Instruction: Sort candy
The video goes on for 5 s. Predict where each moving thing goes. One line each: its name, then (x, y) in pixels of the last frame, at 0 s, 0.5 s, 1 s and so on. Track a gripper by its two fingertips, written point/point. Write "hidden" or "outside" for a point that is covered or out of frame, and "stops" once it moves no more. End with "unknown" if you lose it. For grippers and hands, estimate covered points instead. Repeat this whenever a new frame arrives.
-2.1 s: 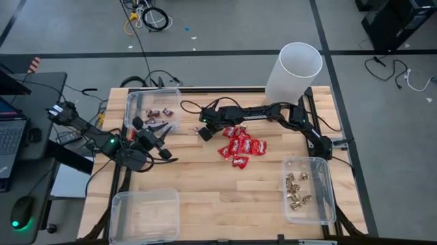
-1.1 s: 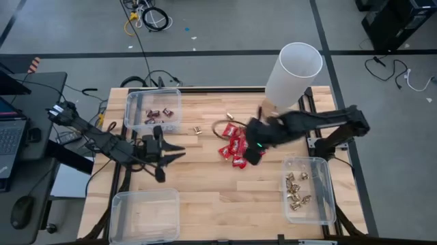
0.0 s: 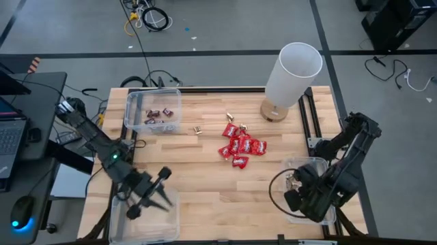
robot's left gripper: (173, 207)/(169, 211) (153, 225)/(149, 230) (151, 227)/(147, 231) (157, 220)/(154, 224) (158, 219)/(155, 222) (159, 218)/(155, 222) (169, 199)/(168, 203) (171, 198)/(170, 203) (188, 177)/(187, 181) (181, 154)/(181, 159) (176, 127)/(178, 131)
robot's right gripper: (304, 197)/(305, 197) (304, 193)/(304, 193) (306, 194)/(307, 194) (307, 190)/(307, 189) (306, 185)/(307, 185) (305, 185)/(309, 185) (298, 181)/(303, 179) (265, 163)/(270, 160) (234, 162)/(238, 157) (218, 133)/(220, 129) (212, 115)/(214, 111)

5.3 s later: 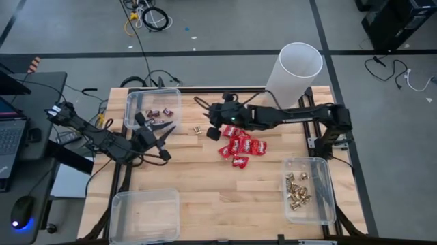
robot's right gripper: (204, 113)/(206, 109) (197, 116)/(199, 112) (193, 124)/(195, 120) (193, 130)/(194, 124) (194, 132)/(196, 123) (194, 132)/(196, 122) (195, 135)/(198, 125) (195, 134)/(198, 126) (196, 134)/(197, 128) (195, 133)/(197, 128) (194, 130)/(195, 124)

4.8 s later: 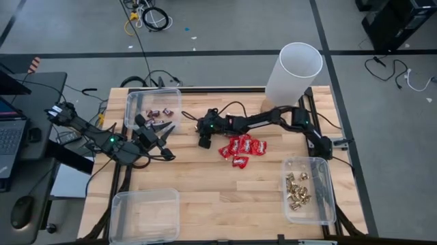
gold-wrapped candy: (197, 129) (198, 124) (223, 131) (259, 144) (287, 159) (299, 166) (302, 171) (303, 175) (305, 178) hidden hidden
robot's left gripper: (172, 122)/(175, 126) (172, 122)/(175, 126) (172, 122)/(175, 126) (172, 122)/(175, 126) (172, 122)/(175, 126) (172, 122)/(175, 126) (177, 126)/(180, 129) (184, 131)/(187, 134) stops
robot's right gripper: (196, 131)/(197, 125) (196, 127)/(197, 121) (219, 133)/(218, 126) (259, 149)/(258, 142) (289, 164)/(288, 159) (303, 172)/(302, 168) (303, 173)/(301, 168) (308, 179)/(307, 175) (318, 187)/(317, 183) stops

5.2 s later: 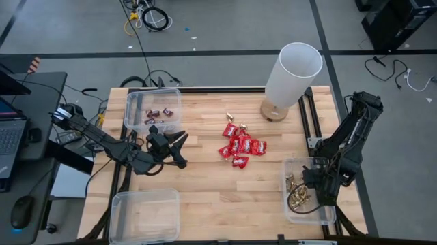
robot's left gripper: (185, 132)/(188, 135) (185, 132)/(188, 135) (185, 132)/(188, 135) (188, 136)/(191, 139) (189, 136)/(191, 140) (180, 128)/(183, 132) (177, 128)/(180, 131) stops
robot's right gripper: (317, 190)/(316, 184) (318, 190)/(317, 184) (313, 187)/(311, 180) (279, 148)/(279, 141) (241, 130)/(243, 124) (225, 116)/(228, 111) (224, 104)/(227, 100) (222, 106)/(225, 104) (223, 112)/(226, 110) (224, 114)/(227, 112) (226, 115)/(229, 112)

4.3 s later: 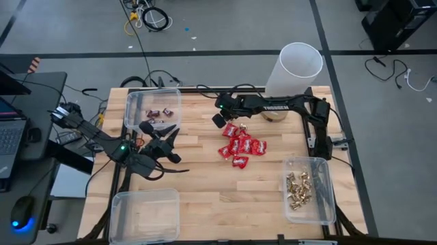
robot's right gripper: (224, 113)/(226, 111) (225, 114)/(229, 112) (225, 115)/(230, 112) (226, 114)/(230, 111) (226, 116)/(230, 113) (225, 121)/(229, 118) (225, 119)/(228, 117) (226, 118)/(226, 118) (226, 116)/(226, 116) (226, 114)/(226, 114) (263, 147)/(263, 147)

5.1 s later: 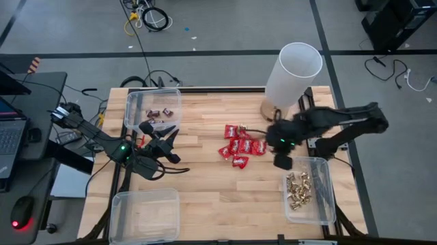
robot's left gripper: (175, 126)/(178, 129) (175, 126)/(178, 129) (177, 127)/(179, 131) (177, 127)/(179, 131) (177, 127)/(179, 131) (177, 127)/(179, 131) (177, 128)/(180, 131) (181, 133)/(183, 137) stops
robot's right gripper: (272, 152)/(272, 152) (295, 158)/(295, 158) (303, 169)/(303, 169) (298, 177)/(298, 177) (297, 177)/(297, 176) (296, 178)/(297, 176) (294, 176)/(295, 174) (283, 159)/(284, 156) (263, 143)/(264, 141) (248, 135)/(249, 133) (243, 141)/(243, 139)

